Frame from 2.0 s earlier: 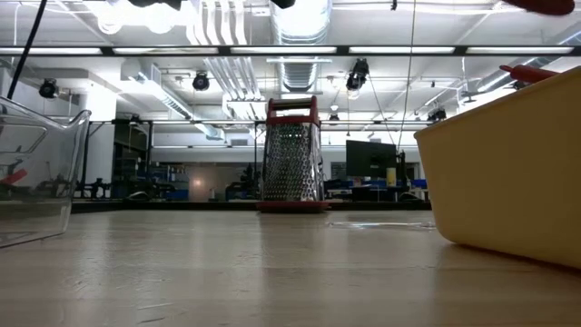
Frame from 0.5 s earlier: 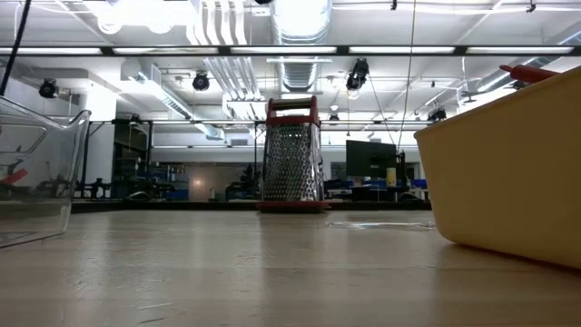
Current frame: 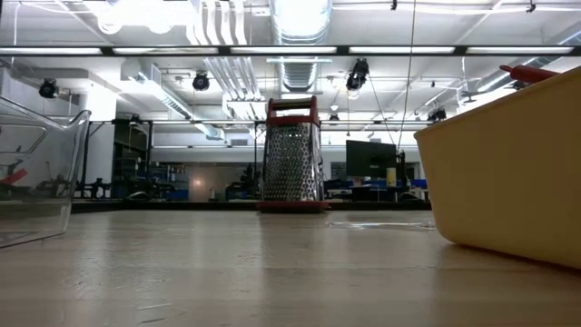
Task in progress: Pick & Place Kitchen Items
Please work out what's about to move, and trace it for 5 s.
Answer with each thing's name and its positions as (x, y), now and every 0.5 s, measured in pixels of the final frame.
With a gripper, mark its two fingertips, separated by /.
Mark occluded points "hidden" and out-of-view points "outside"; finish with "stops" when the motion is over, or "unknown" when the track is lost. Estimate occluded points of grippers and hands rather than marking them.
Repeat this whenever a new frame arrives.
pink-handled scissors: (406, 225) (406, 225) (406, 225) (406, 225) (406, 225) (406, 225) (406, 225) (406, 225) (406, 225) (372, 225) (326, 225)
dark red utensil: hidden (526, 13) (573, 60) hidden hidden hidden hidden hidden hidden hidden hidden
robot's left gripper: outside outside outside outside (297, 117)/(289, 114) (344, 160)/(344, 161) (352, 194)/(352, 194) (358, 191)/(358, 191) (354, 201)/(354, 201) (323, 221)/(323, 221) (231, 208)/(231, 208)

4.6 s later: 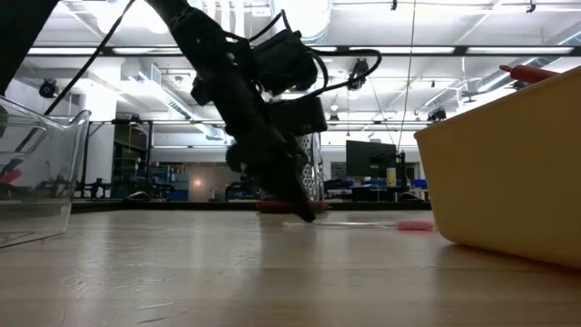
pink-handled scissors: (365, 225) (316, 225) (277, 224) (277, 224) (283, 221) (285, 217) (281, 177) (288, 74) (336, 40) (438, 28) (536, 21)
robot's left gripper: (306, 230)/(306, 230) (234, 187)/(233, 187) (299, 131)/(292, 125) (332, 205)/(328, 211) (326, 221)/(323, 224) (323, 211)/(323, 211) (316, 170)/(316, 170) (313, 48)/(313, 48) outside outside outside

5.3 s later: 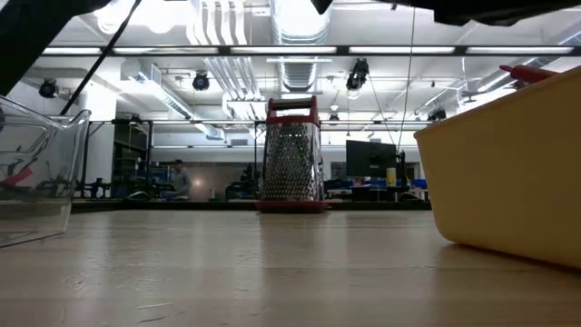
robot's left gripper: outside outside outside outside (176, 4)/(176, 3) (144, 8)/(143, 7) (128, 29)/(127, 28) (122, 60)/(122, 60) (134, 74)/(134, 74) (139, 85)/(136, 83) (139, 84)/(136, 82)
robot's right gripper: outside outside outside outside (381, 29)/(381, 29) (431, 41)/(431, 42) (454, 55)/(454, 55) (455, 72)/(455, 72) (454, 75)/(454, 75) (453, 86)/(453, 86) (453, 86)/(453, 86)

